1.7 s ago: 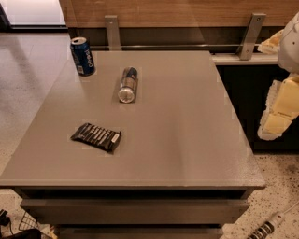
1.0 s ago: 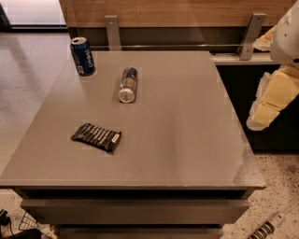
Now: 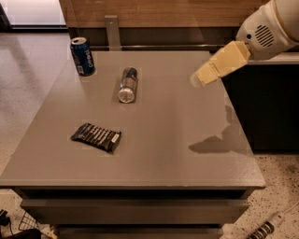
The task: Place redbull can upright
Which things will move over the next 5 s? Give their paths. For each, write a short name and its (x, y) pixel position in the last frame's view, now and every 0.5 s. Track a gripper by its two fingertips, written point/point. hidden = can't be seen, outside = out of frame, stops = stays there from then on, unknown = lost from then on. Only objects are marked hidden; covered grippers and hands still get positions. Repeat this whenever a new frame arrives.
white gripper with yellow fingers: (194, 81)/(229, 49) (179, 66)/(225, 44) (172, 60)/(224, 41) (159, 57)/(218, 43) (144, 58)/(203, 47) (128, 60)/(185, 52) (120, 62)/(175, 55) (117, 63)/(173, 58) (116, 68)/(172, 63) (113, 76)/(170, 69) (113, 81)/(166, 74)

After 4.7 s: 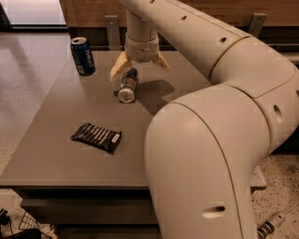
silver and blue Red Bull can: (128, 85) (128, 85) (128, 85) (133, 85) (140, 84) (136, 84) (135, 84) (137, 80) (147, 62) (159, 42) (164, 34)
white gripper with yellow fingers: (112, 78)/(169, 70) (114, 82)/(164, 76) (116, 85)/(159, 82) (121, 88)/(154, 86) (130, 88)/(149, 85) (126, 88)/(145, 85) (125, 88)/(144, 85) (126, 84)/(146, 81) (136, 66)/(156, 62) (148, 46)/(168, 42) (152, 36)/(167, 29)

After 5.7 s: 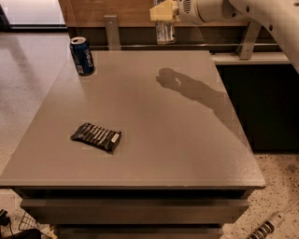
silver and blue Red Bull can: (164, 19) (155, 29) (146, 38) (138, 46) (133, 51) (130, 56) (128, 60) (126, 67) (124, 73) (125, 77) (125, 81)
white gripper with yellow fingers: (151, 15)/(162, 10) (142, 27)/(153, 20) (134, 40)/(144, 30) (127, 50)/(137, 38) (122, 56)/(132, 42) (119, 60)/(130, 47) (116, 63)/(127, 51) (115, 70)/(126, 58) (113, 75)/(124, 64) (114, 79)/(125, 68) (114, 84)/(125, 72)

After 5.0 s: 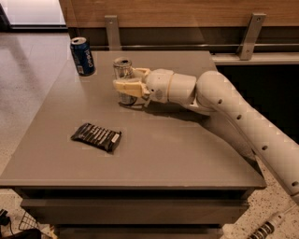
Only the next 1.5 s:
white gripper with yellow fingers: (114, 84)/(125, 72) (113, 84)/(124, 72) (112, 84)/(123, 72) (107, 95)/(130, 67)

